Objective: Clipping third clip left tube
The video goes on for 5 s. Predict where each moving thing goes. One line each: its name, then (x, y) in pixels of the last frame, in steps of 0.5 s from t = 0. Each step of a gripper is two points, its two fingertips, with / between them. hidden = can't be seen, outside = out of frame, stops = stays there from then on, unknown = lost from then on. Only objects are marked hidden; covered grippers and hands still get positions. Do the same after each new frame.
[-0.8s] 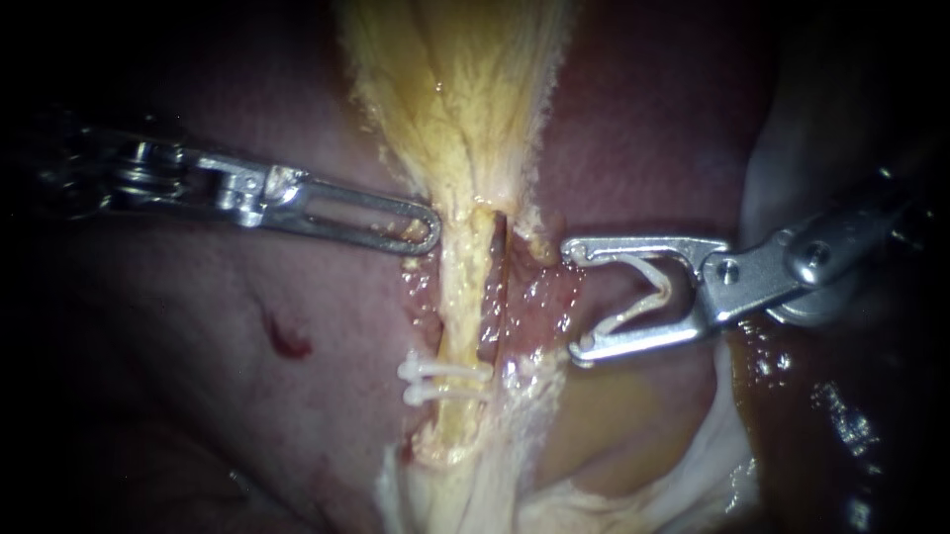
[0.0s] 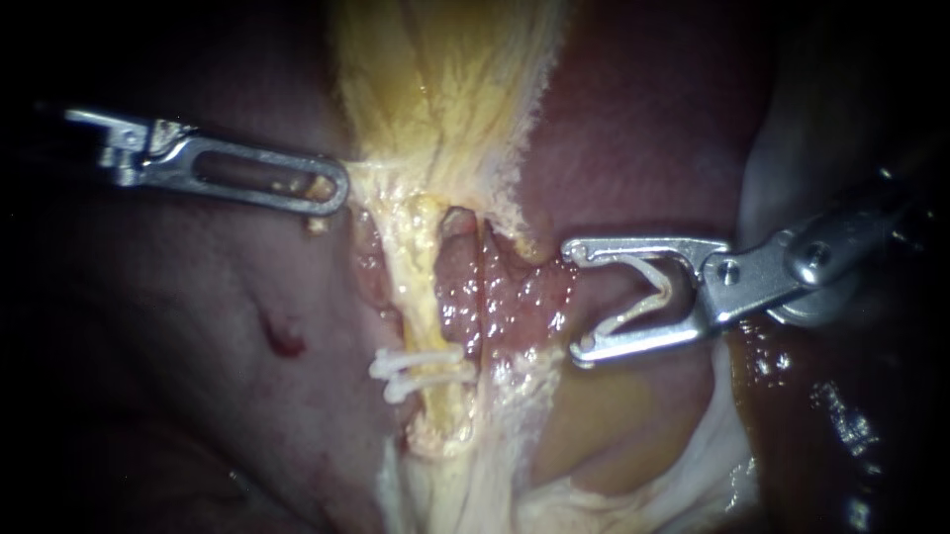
white surgical clip: (623, 297) (610, 301) (530, 320) (506, 313) (503, 316) (451, 340) (426, 349) (410, 353) (405, 351) (404, 344) (410, 319)
left gripper: (349, 184)/(344, 193) (346, 196)/(341, 205) (358, 200)/(353, 209) (360, 206)/(356, 214) (361, 208)/(356, 215) (364, 208)/(359, 215) (367, 206)/(363, 213) stops
right gripper: (564, 248)/(572, 355) (549, 252)/(558, 359) (475, 280)/(478, 377) (455, 277)/(458, 362) (453, 282)/(459, 363) (407, 307)/(402, 395) (372, 318)/(382, 403) (350, 324)/(368, 407) (344, 321)/(364, 403) (341, 314)/(361, 394) (346, 288)/(362, 362)

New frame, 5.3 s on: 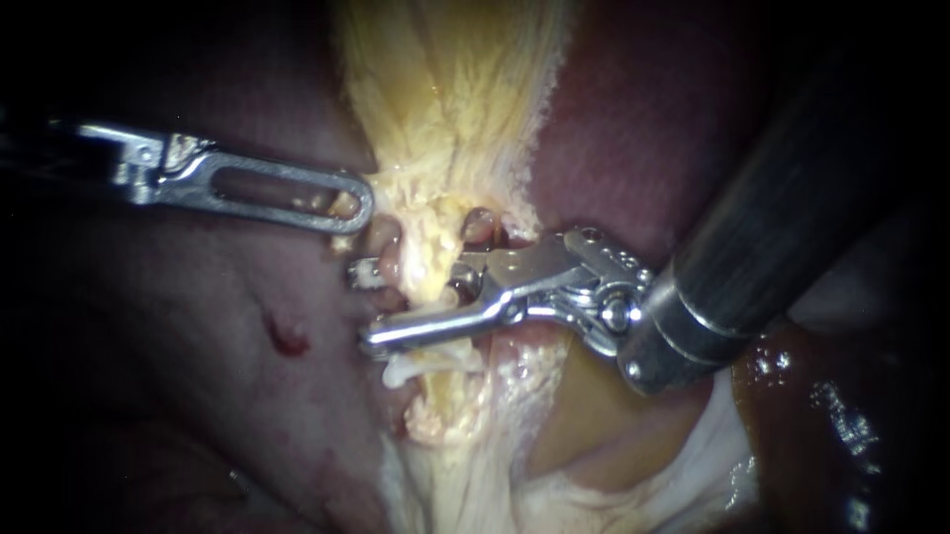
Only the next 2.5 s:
white surgical clip: (414, 304) (419, 321) (420, 319) (422, 322) (425, 327) (426, 331)
right gripper: (349, 273)/(362, 343) (357, 293)/(368, 365) (359, 291)/(368, 362) (362, 301)/(369, 355) (365, 316)/(369, 349) (367, 325)/(370, 346)

